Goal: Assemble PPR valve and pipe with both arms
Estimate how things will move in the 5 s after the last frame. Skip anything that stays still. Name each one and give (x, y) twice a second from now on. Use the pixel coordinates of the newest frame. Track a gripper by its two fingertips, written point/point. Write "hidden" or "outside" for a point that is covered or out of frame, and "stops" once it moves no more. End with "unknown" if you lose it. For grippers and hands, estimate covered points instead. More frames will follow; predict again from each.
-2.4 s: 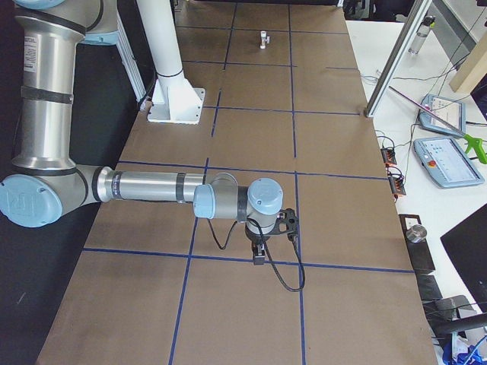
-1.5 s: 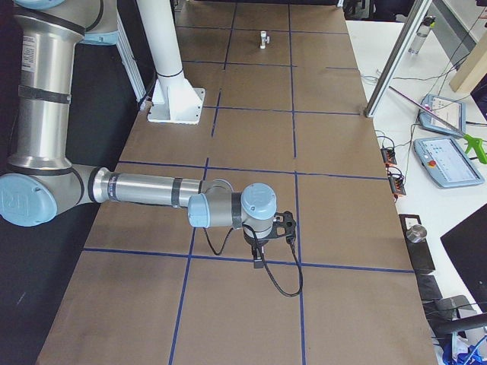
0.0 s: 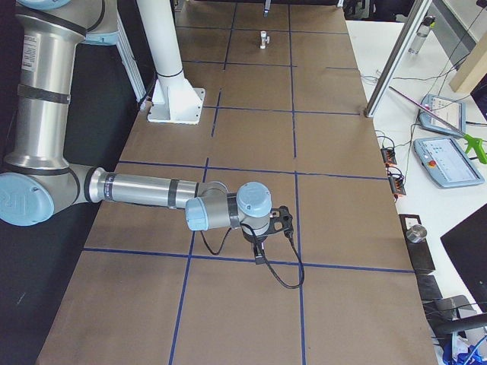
white PPR valve: (264, 40) (264, 40) (264, 40) (264, 40) (264, 42) (262, 48) (261, 55) (258, 66) (256, 84) (261, 92) (266, 101)
robot's left gripper: (262, 14)/(263, 20) (260, 26)/(261, 33) (260, 32)/(260, 39) (259, 34)/(259, 40) (259, 37)/(259, 40) (261, 37)/(261, 39) (263, 39)/(263, 41) (252, 61)/(252, 63) (250, 80)/(251, 82) (258, 93)/(260, 96) (261, 96)/(262, 99)

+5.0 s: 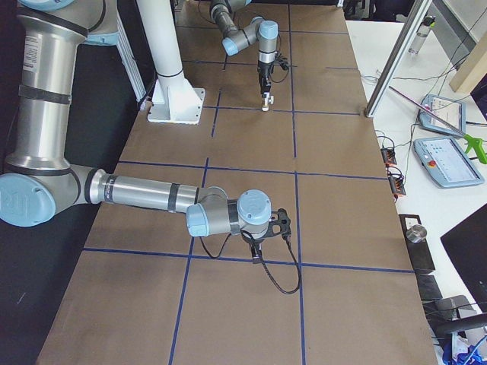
small metal pipe fitting: hidden hidden hidden hidden hidden hidden (255, 205) (256, 197) (257, 188) (259, 152) (261, 113)
robot's left gripper: (260, 96)/(262, 100) (260, 97)/(261, 100) (259, 95)/(262, 101) (257, 90)/(262, 98) (255, 83)/(259, 90) (254, 81)/(258, 88) (254, 81)/(258, 87) (254, 80)/(258, 87) (254, 80)/(259, 86) (252, 74)/(256, 79) (250, 71)/(254, 77)
robot's right gripper: (251, 230)/(256, 255) (251, 230)/(255, 256) (251, 230)/(255, 256) (253, 225)/(259, 250) (259, 205)/(261, 228) (255, 194)/(255, 214) (251, 196)/(250, 214) (250, 200)/(250, 214) (252, 192)/(252, 197) (257, 144)/(256, 150) (257, 94)/(255, 99)

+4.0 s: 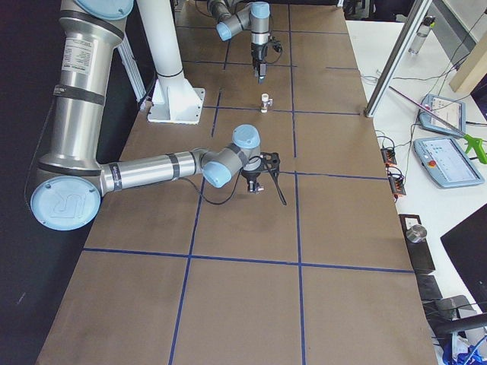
small metal pipe fitting: (257, 188) (259, 149) (261, 111) (263, 85) (264, 87) (265, 88) stops
robot's left gripper: (254, 80)/(259, 86) (252, 73)/(255, 79) (250, 71)/(254, 77) (249, 73)/(253, 79) stops
robot's right gripper: (252, 190)/(252, 195) (258, 141)/(257, 146) (257, 91)/(255, 96) (262, 80)/(260, 84) (261, 83)/(259, 87) (263, 84)/(260, 88) (263, 86)/(261, 90) stops

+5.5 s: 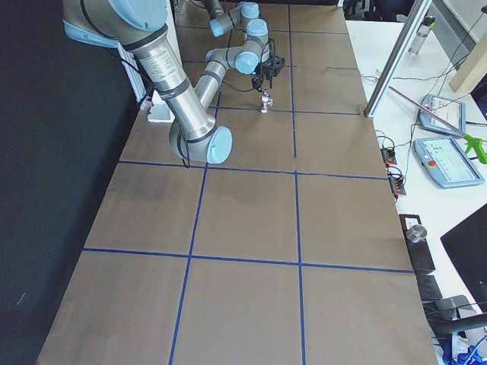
robot's left gripper: (247, 74)/(251, 81) (250, 69)/(253, 75) (259, 54)/(258, 62) (267, 33)/(263, 41) (268, 13)/(262, 20) outside/(261, 2) outside stops
robot's right gripper: (266, 82)/(259, 92) (267, 90)/(259, 105) (269, 124)/(265, 142) (267, 167)/(268, 188) (262, 209)/(266, 233) (257, 229)/(262, 255) (258, 223)/(263, 249) stops

